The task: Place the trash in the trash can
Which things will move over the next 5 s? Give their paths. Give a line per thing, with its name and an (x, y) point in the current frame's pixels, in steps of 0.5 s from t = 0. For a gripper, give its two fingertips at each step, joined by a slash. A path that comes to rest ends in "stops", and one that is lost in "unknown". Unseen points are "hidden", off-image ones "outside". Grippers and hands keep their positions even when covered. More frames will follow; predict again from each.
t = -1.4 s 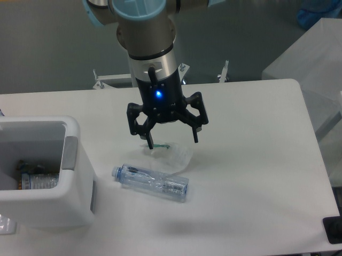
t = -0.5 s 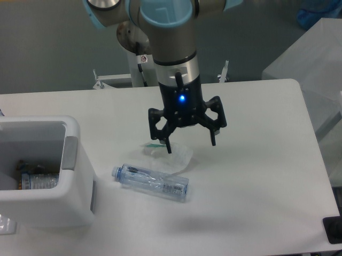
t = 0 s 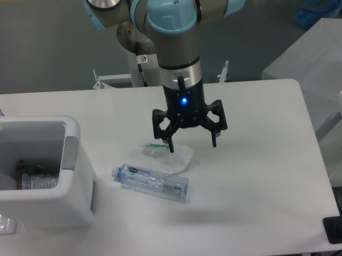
clear plastic bag with green strip: (167, 158) (167, 158) (167, 158) (167, 158) (167, 158) (169, 157) (172, 156) (174, 155) (175, 140) (164, 135) (139, 144)
gripper: (213, 147)/(175, 153) (197, 137)/(165, 129) (185, 140)/(163, 123) (183, 147)/(165, 128) (177, 153)/(160, 134) (172, 160)/(155, 141) (165, 153)/(162, 150) (164, 151)/(164, 151) (166, 135)/(166, 135) (161, 122)/(160, 121) (142, 139)/(140, 139)

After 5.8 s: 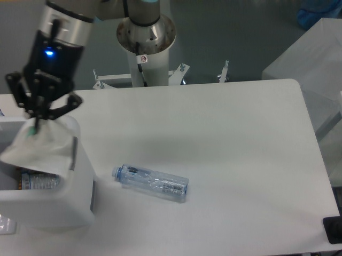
clear plastic bag with green strip: (41, 149) (16, 160) (28, 170) (40, 181) (45, 185) stops
gripper: (31, 133)/(29, 132) outside (4, 156)/outside (34, 150)/outside (167, 161)/(123, 156) (199, 176)/(157, 170) (193, 193)/(163, 175) (172, 187)/(160, 162) (147, 190)/(140, 164) (140, 189)/(134, 163) (140, 192)/(134, 166)

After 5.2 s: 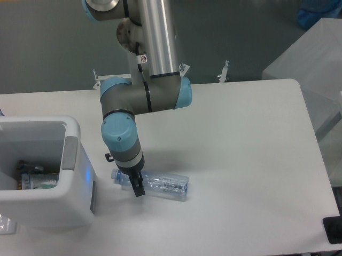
clear plastic water bottle: (152, 183) (151, 184) (151, 181) (150, 178) (151, 187) (153, 203) (155, 219) (116, 194) (63, 163) (24, 151) (19, 160)
gripper: (140, 191)/(134, 165) (141, 194)/(134, 168) (142, 193)/(135, 172) (143, 192)/(136, 173) (144, 193)/(138, 177) (162, 215)/(151, 197) (174, 235)/(151, 220) (126, 207)/(94, 195) (80, 168)/(46, 155) (11, 164)/outside (2, 171)/outside

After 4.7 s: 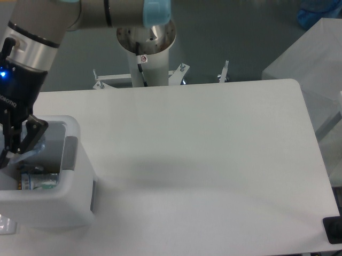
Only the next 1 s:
clear plastic water bottle: (13, 149) (24, 168) (22, 158)
gripper: outside (21, 174)/outside (31, 173)/outside

